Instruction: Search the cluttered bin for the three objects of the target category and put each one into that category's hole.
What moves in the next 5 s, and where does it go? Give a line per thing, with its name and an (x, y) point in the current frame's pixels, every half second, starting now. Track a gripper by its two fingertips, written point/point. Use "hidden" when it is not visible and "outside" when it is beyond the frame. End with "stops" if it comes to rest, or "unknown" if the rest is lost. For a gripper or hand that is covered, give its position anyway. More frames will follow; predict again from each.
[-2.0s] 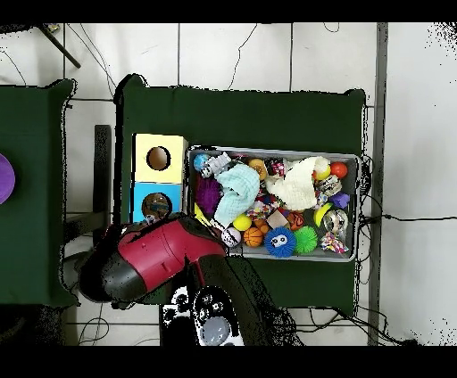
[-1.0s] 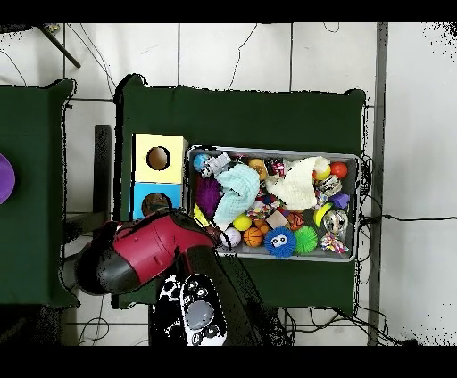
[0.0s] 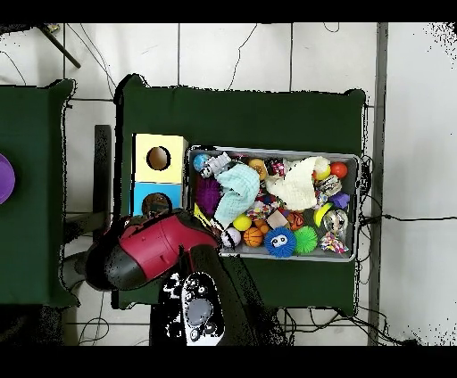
gripper: (157, 213)/(158, 213) (164, 209)/(165, 209) (164, 209)/(166, 209) (157, 209)/(173, 210) (157, 210)/(173, 210) (158, 211)/(173, 212) (159, 213)/(174, 213) (164, 211)/(180, 212) (166, 215)/(181, 216) (166, 216)/(181, 218) (159, 212)/(175, 214)

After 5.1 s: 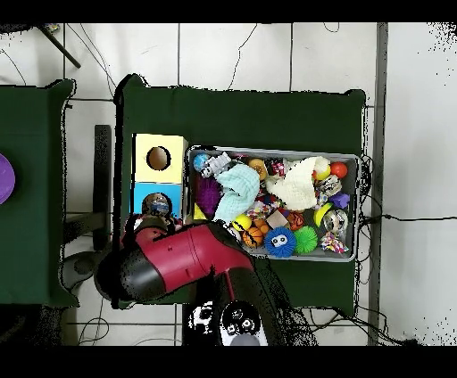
gripper: (158, 211)/(174, 213) (158, 211)/(174, 213) (152, 219)/(168, 220) (151, 227)/(167, 227) (154, 231)/(170, 230) (152, 231)/(168, 231) (153, 231)/(168, 231) (153, 232)/(169, 232) (161, 232)/(161, 232) stops

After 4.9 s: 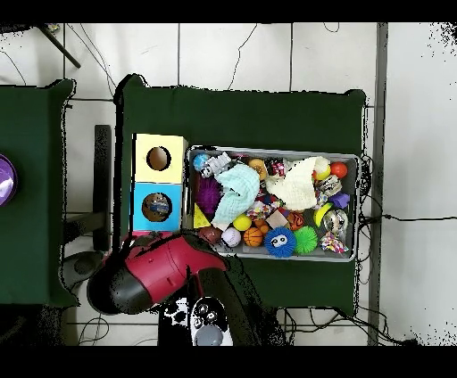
gripper: (162, 232)/(162, 232) (169, 233)/(169, 233) (175, 236)/(175, 236) (175, 239)/(175, 239) (172, 237)/(172, 237) (169, 232)/(169, 232) (167, 226)/(167, 226) (165, 219)/(165, 219) (162, 219)/(168, 220) (157, 218)/(173, 220) (159, 227)/(175, 229)

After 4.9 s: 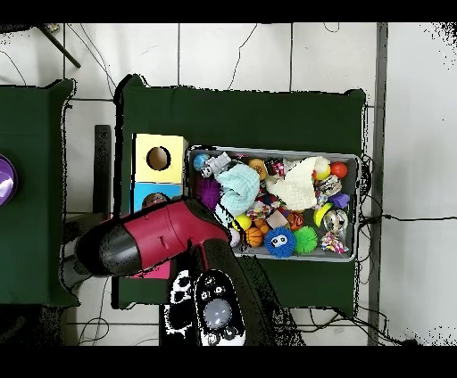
purple round container: (0, 180) (0, 180) (0, 182) (0, 185) (0, 189) stops
gripper: (159, 226)/(174, 228) (161, 240)/(176, 241) (157, 242)/(173, 242) (157, 242)/(172, 243) (157, 243)/(172, 243) (157, 243)/(164, 243) (155, 243)/(162, 243) (155, 244)/(162, 244) (155, 245)/(162, 245) (153, 246)/(160, 247) (150, 248)/(157, 248)

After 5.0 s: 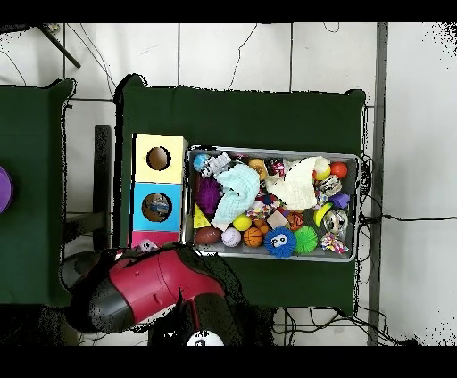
plastic-wrapped toy: (149, 253) (148, 253) (146, 248) hidden hidden hidden hidden hidden hidden (160, 190) (160, 190)
gripper: (149, 247)/(156, 248) (148, 246)/(155, 246) (147, 240)/(154, 241) (147, 237)/(155, 238) (142, 226)/(150, 227) (141, 217)/(148, 217) (147, 212)/(154, 213) (152, 212)/(159, 213) (154, 212)/(163, 213) (151, 211)/(168, 213) (151, 211)/(168, 213)

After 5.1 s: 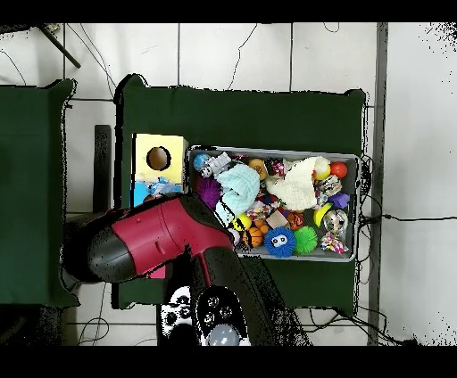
gripper: (151, 211)/(168, 213) (150, 212)/(167, 214) (145, 213)/(161, 214) (143, 214)/(159, 215) (142, 209)/(158, 210) (141, 197)/(158, 199) (143, 187)/(160, 189) (142, 173)/(160, 175) (144, 165)/(161, 168) (149, 168)/(166, 171) (154, 167)/(170, 169)

